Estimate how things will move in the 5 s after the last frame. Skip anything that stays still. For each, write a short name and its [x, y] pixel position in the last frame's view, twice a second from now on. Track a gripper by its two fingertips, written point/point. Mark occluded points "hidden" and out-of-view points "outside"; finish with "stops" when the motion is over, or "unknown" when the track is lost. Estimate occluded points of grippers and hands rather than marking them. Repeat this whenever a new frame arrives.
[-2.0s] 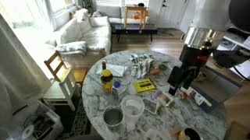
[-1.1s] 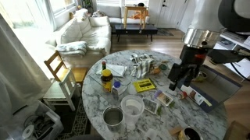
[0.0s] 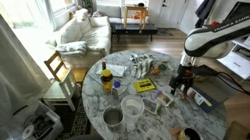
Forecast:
purple and white food pouch with green cap: [164, 99] [164, 99] [164, 99] [164, 99] [161, 99] [158, 98] [156, 98] stops
gripper: [184, 94]/[173, 94] [183, 93]/[173, 94] [181, 97]/[172, 98] [175, 99]/[166, 100] [169, 100]/[162, 101] [159, 93]/[157, 92] [167, 97]/[161, 95] [172, 104]/[163, 102] [170, 106]/[162, 104] [166, 107]/[163, 106] [164, 105]/[162, 105]

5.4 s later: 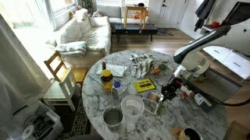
purple and white food pouch with green cap: [155, 97] [156, 96] [160, 95] [163, 92] [166, 90] [167, 92] stops
gripper: [162, 102]/[161, 102] [166, 99]/[165, 98] [168, 95]/[167, 94] [170, 90]/[169, 89] [171, 87]/[170, 86] [172, 87]/[171, 86] [171, 87]/[170, 86] [171, 87]/[171, 86] [175, 88]/[168, 84] [179, 85]/[168, 78] [182, 89]/[170, 82]

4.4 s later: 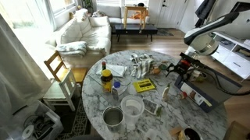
gripper: [178, 85]/[167, 79] [182, 88]/[170, 80] [181, 96]/[169, 92] [181, 96]/[169, 92] [177, 100]/[166, 96] [177, 99]/[166, 96] [176, 103]/[166, 101] [171, 106]/[164, 107] [165, 105]/[158, 106] [162, 108]/[156, 109] [160, 109]/[159, 110]

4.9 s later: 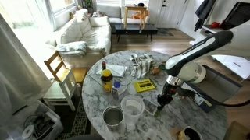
grey and white food pouch with green cap: [150, 107] [154, 109] [158, 111] [162, 113] [163, 112] stops
gripper: [160, 110]/[159, 110] [160, 109]/[160, 109] [166, 110]/[165, 110] [172, 108]/[171, 108] [172, 106]/[171, 105] [171, 104]/[171, 104] [167, 103]/[167, 102] [167, 101]/[167, 100] [170, 102]/[166, 99] [174, 103]/[161, 96] [177, 91]/[164, 84]

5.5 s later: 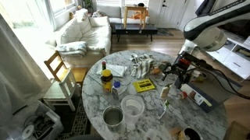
purple and white food pouch with green cap: [165, 92] [165, 92] [165, 92] [165, 92] [165, 92] [165, 92] [165, 91] [164, 89] [159, 94] [150, 95] [141, 99]
gripper: [177, 89]/[164, 82] [172, 81]/[160, 74] [175, 81]/[162, 74] [178, 85]/[165, 79] [176, 89]/[165, 83] [171, 88]/[168, 87] [170, 87]/[167, 86] [175, 78]/[171, 77] [171, 81]/[167, 81] [158, 84]/[155, 84] [150, 88]/[147, 88]

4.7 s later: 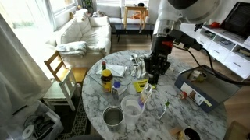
purple and white food pouch with green cap: [146, 95] [139, 100] [133, 98] [132, 101] [134, 112] stops
metal cup: [113, 118] [113, 118] [113, 118] [114, 118] [100, 137] hidden hidden hidden hidden hidden hidden
gripper: [155, 84]/[152, 84] [148, 90]/[145, 89] [141, 90]/[138, 90] [140, 90]/[136, 90] [147, 85]/[135, 84] [160, 75]/[145, 72] [166, 73]/[151, 68] [169, 77]/[154, 73] [174, 80]/[157, 76] [176, 88]/[159, 86] [176, 103]/[162, 102]

